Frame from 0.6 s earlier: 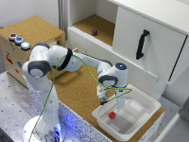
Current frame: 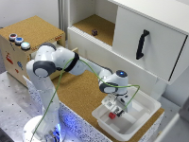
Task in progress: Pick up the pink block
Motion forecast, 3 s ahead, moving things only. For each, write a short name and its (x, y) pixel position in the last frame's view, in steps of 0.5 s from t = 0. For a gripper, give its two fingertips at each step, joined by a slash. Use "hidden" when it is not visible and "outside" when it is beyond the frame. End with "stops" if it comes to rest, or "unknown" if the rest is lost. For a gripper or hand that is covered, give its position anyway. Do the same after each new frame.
small pinkish-red block: (112, 115) (112, 115) (112, 115) (112, 114) (116, 111) hidden (115, 85)
gripper: (124, 112)/(116, 105) (119, 115)/(110, 109) (116, 115)/(108, 109) (113, 113)/(110, 110) (117, 109)/(115, 106) (121, 97)/(118, 94) (115, 84)/(112, 81)

